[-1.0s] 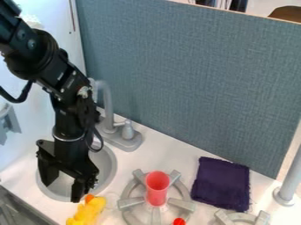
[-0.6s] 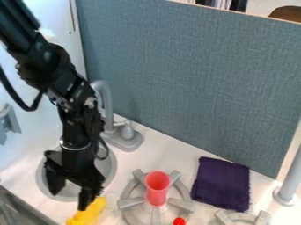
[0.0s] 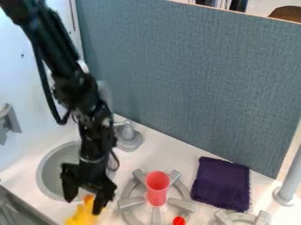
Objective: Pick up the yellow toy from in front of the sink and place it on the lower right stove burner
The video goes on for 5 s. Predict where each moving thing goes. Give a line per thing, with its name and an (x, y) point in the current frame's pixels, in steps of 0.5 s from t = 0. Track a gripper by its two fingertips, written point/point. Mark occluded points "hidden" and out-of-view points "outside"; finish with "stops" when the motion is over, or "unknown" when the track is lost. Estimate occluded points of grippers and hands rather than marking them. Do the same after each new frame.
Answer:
yellow plush duck toy: (86, 212) (81, 216) (91, 207) (115, 181) (162, 163) (211, 188) (238, 213) hidden (249, 223) (253, 223) (255, 223)
black robot gripper: (69, 202)/(95, 214) (68, 217)/(93, 223) (84, 210)/(102, 215) (113, 182)/(126, 190) (161, 164)/(173, 175) (208, 187)/(219, 199) (236, 210)/(246, 223) (239, 223)/(249, 223) (235, 223)/(256, 223) (222, 179)/(252, 193) (212, 161)/(242, 179)

